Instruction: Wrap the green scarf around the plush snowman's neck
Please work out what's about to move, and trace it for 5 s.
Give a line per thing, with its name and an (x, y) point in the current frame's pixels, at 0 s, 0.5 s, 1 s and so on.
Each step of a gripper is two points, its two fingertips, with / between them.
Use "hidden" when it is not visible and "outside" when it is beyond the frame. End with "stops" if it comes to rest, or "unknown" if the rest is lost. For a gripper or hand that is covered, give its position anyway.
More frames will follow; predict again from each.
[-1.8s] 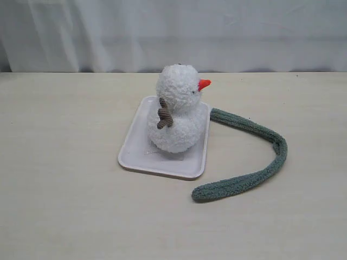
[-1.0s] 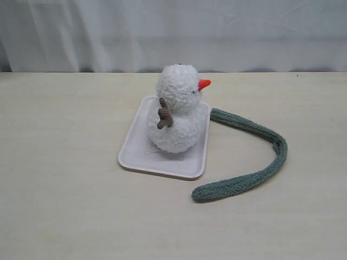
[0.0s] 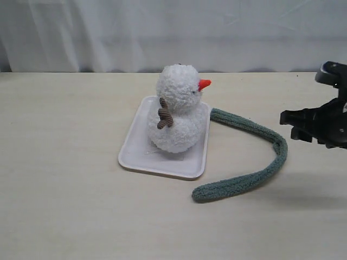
green scarf: (248, 157) (248, 157) (255, 154) (262, 151) (289, 118) (231, 90) (232, 76) (220, 74) (205, 90) (207, 97) (210, 83)
robot's right gripper: (292, 133)/(319, 139) (271, 143)/(294, 148) (272, 150)/(294, 154) (288, 148)/(290, 148) (299, 72)/(302, 72) (239, 19)/(242, 18) (191, 32)/(193, 31) outside (183, 60)/(185, 60) (207, 50)/(209, 49) (229, 25)/(231, 23)

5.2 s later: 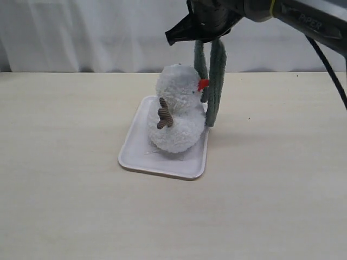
green scarf: (211, 77) (196, 95) (193, 95) (196, 97) (195, 97) (194, 96) (192, 96) (189, 95) (187, 97) (187, 101) (186, 104)
robot's right gripper: (208, 39)/(210, 38) (166, 69)/(168, 69) (160, 69)/(168, 69) (157, 67)/(182, 64) (161, 58)/(188, 55) (176, 87)/(202, 80) (181, 104)/(191, 101) (181, 89)/(183, 88) (166, 90)/(168, 89) (167, 104)/(169, 103) (169, 99)/(182, 95)

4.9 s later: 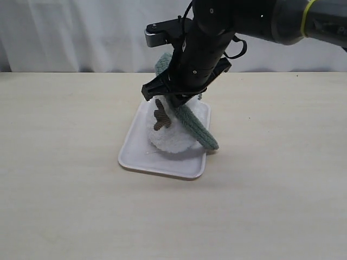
green scarf: (187, 103) (184, 109) (184, 109) (184, 112) (184, 115) (184, 116) (182, 114) (182, 114) (182, 114) (180, 114) (171, 113)
white plush snowman: (175, 111) (175, 111) (175, 111) (175, 111) (175, 111) (177, 111) (176, 111) (176, 111) (176, 111) (174, 111) (165, 110)
white rectangular tray: (166, 138) (166, 138) (166, 138) (166, 138) (166, 138) (166, 138) (166, 138) (166, 138) (166, 138) (164, 138) (154, 136)
robot's right gripper: (172, 103)/(178, 101) (157, 75)/(166, 73) (163, 60)/(165, 60) (156, 76)/(158, 76) (151, 83)/(152, 82) (150, 88)/(152, 87) (150, 64)/(152, 64) (163, 72)/(165, 71) (169, 62)/(191, 57) (163, 75)/(199, 72) (159, 87)/(191, 84)

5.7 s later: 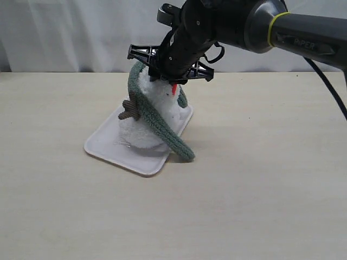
green scarf: (159, 111) (157, 111) (155, 111) (151, 108) (151, 108) (151, 109) (152, 110) (154, 111) (160, 114) (168, 115) (165, 116)
white plush snowman: (152, 109) (151, 107) (150, 106) (147, 105) (147, 105) (147, 105) (147, 106) (146, 105) (153, 106) (162, 107) (159, 109)
white rectangular tray: (140, 133) (139, 131) (139, 131) (139, 131) (139, 131) (139, 131) (139, 131) (136, 129) (143, 128) (153, 132) (153, 134)
robot's right gripper: (152, 78)/(166, 83) (153, 77)/(166, 85) (145, 76)/(173, 87) (149, 69)/(182, 69) (135, 74)/(168, 48) (133, 91)/(164, 65) (141, 93)/(159, 78) (142, 89)/(160, 82) (159, 86)/(180, 84) (156, 87)/(177, 85) (147, 90)/(177, 85)

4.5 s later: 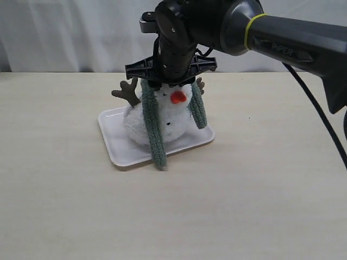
robot's right gripper: (156, 87)/(177, 85) (147, 90)/(177, 85) (173, 85)/(202, 74) (196, 114)/(214, 108) (184, 105)/(204, 96) (193, 114)/(196, 113) (211, 114)/(213, 113) (204, 142)/(206, 141) (195, 134)/(215, 122) (218, 115)/(235, 116) (205, 126)/(222, 126)

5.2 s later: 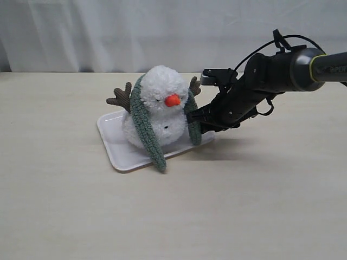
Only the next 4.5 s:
green scarf: (162, 119) (163, 119) (162, 122) (161, 124) (175, 122) (203, 122) (207, 123) (205, 125) (203, 128) (201, 131)
white plush snowman: (159, 107) (159, 107) (155, 111) (153, 115) (168, 112) (197, 112) (202, 113) (201, 115) (200, 118) (198, 120)
white rectangular tray: (153, 134) (153, 134) (150, 141) (148, 145) (163, 141) (189, 139) (194, 139) (194, 141) (193, 143) (192, 146)
robot's right gripper: (198, 130)/(214, 129) (197, 134)/(212, 133) (201, 137)/(215, 136) (205, 137)/(210, 137) (222, 134)/(225, 135) (255, 142)/(258, 143) (256, 144)/(259, 146) (254, 153)/(257, 155) (248, 156)/(261, 162) (240, 143)/(255, 146)

